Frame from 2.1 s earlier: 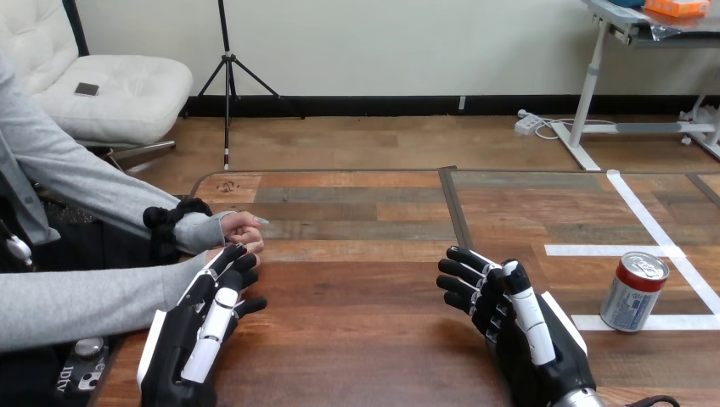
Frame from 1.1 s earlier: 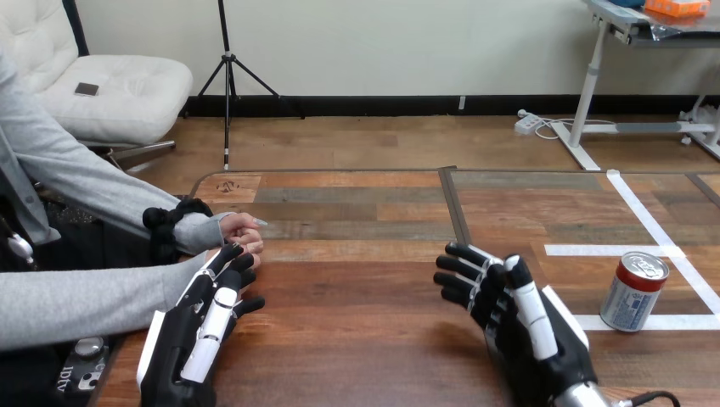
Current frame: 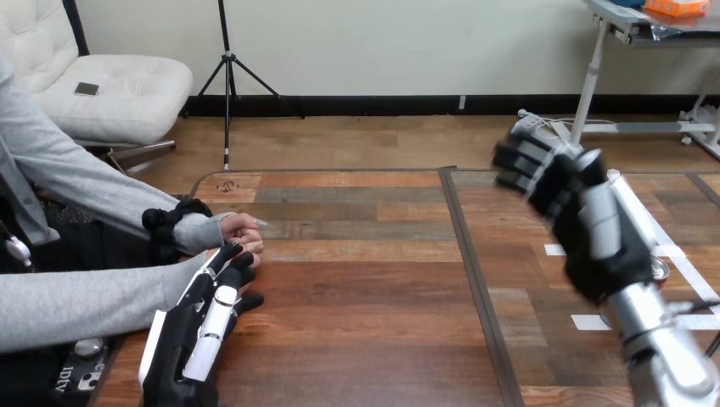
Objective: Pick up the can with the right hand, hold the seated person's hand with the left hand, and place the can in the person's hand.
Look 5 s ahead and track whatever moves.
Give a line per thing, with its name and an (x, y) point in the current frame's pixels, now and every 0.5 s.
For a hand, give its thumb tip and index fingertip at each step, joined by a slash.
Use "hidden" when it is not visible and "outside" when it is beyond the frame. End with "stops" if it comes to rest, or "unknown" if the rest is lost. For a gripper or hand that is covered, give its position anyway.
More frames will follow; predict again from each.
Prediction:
right robot hand: (592, 156)/(513, 132) (642, 110)/(553, 81) (684, 81)/(589, 49) (718, 66)/(644, 23) (718, 70)/(700, 11) (718, 101)/(713, 53) (718, 137)/(713, 92) (704, 158)/(715, 115) (684, 162)/(710, 125) (667, 162)/(702, 134) (649, 162)/(694, 143)

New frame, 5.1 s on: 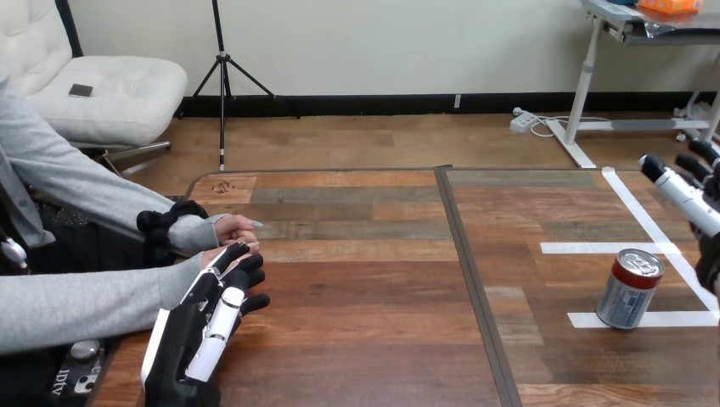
right robot hand: (646, 162)/(692, 145) (619, 186)/(669, 168) (602, 203)/(658, 185) (593, 209)/(652, 189) (587, 215)/(647, 195) (587, 225)/(646, 206) (587, 233)/(643, 218) (589, 239)/(643, 228) (585, 247)/(644, 230) (580, 257)/(643, 230) (579, 263)/(637, 231)

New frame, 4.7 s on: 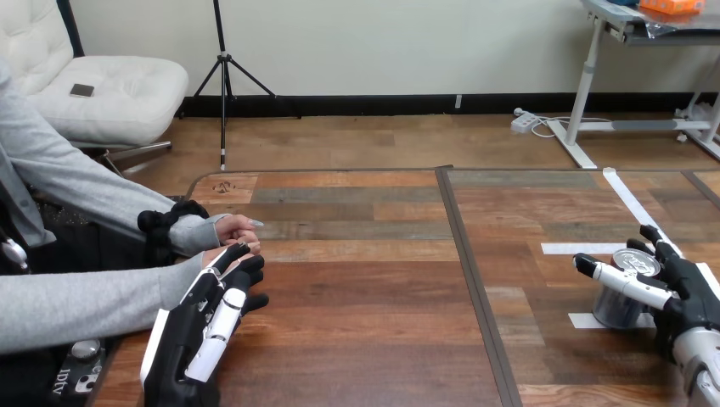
silver and red can: (626, 289) (626, 289) (626, 289) (626, 289) (626, 289) (626, 289) (627, 291) (630, 294) (634, 297) (639, 299) (643, 301)
right robot hand: (578, 261)/(642, 230) (579, 264)/(633, 232) (582, 265)/(626, 234) (589, 261)/(619, 236) (590, 260)/(614, 239) (588, 262)/(609, 241) (586, 267)/(605, 244) (582, 274)/(602, 251) (583, 276)/(605, 258) (585, 279)/(608, 261) (587, 282)/(611, 264)

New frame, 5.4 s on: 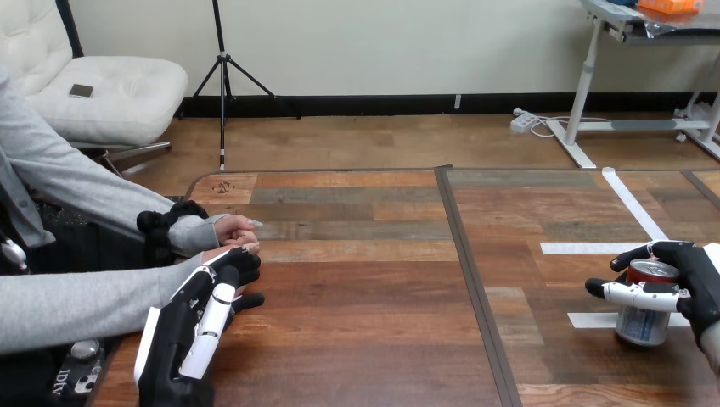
silver and red can: (647, 302) (644, 305) (642, 308) (642, 311) (641, 314) (640, 314) (637, 313) (631, 311) stops
right robot hand: (589, 284)/(614, 265) (583, 281)/(608, 261) (578, 275)/(602, 254) (574, 269)/(597, 245) (568, 261)/(592, 234) (566, 257)/(589, 232) (562, 262)/(583, 229) (558, 268)/(575, 224) (557, 273)/(572, 217) (567, 273)/(586, 216) (574, 273)/(593, 214)

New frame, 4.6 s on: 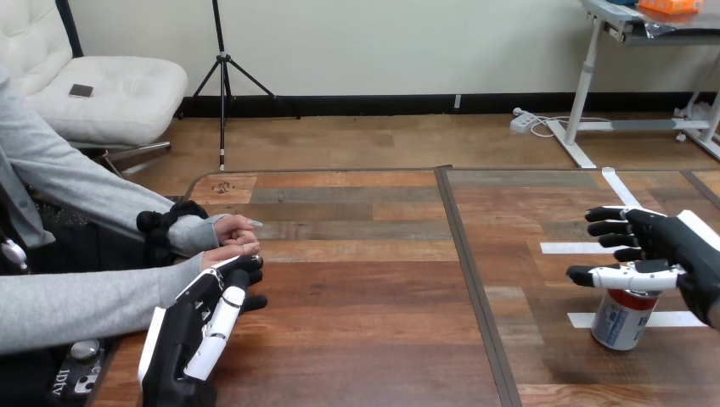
right robot hand: (569, 273)/(588, 216) (573, 273)/(592, 214) (569, 273)/(586, 213) (573, 280)/(587, 217) (580, 290)/(591, 223) (589, 297)/(599, 230) (592, 299)/(602, 232) (593, 300)/(603, 233) (594, 304)/(604, 240) (595, 308)/(604, 249) (595, 312)/(604, 256)

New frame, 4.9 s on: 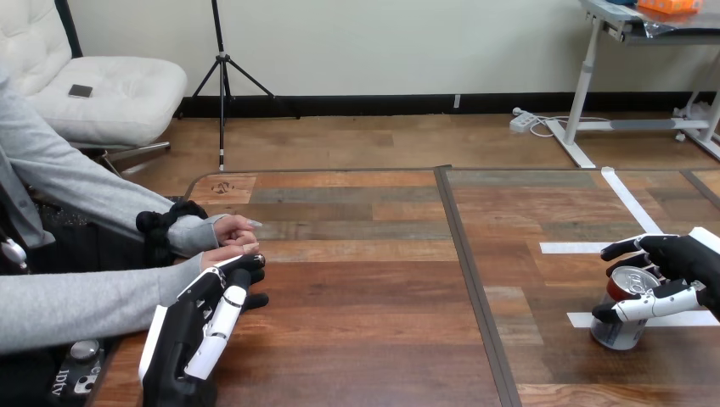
silver and red can: (627, 309) (627, 309) (627, 309) (627, 309) (627, 309) (627, 309) (628, 306) (628, 298) (628, 289) stops
right robot hand: (595, 311)/(604, 255) (596, 316)/(604, 261) (597, 319)/(605, 266) (598, 325)/(605, 272) (608, 328)/(611, 275) (612, 328)/(616, 278) (615, 327)/(621, 278) (614, 322)/(624, 273) (613, 315)/(624, 265) stops

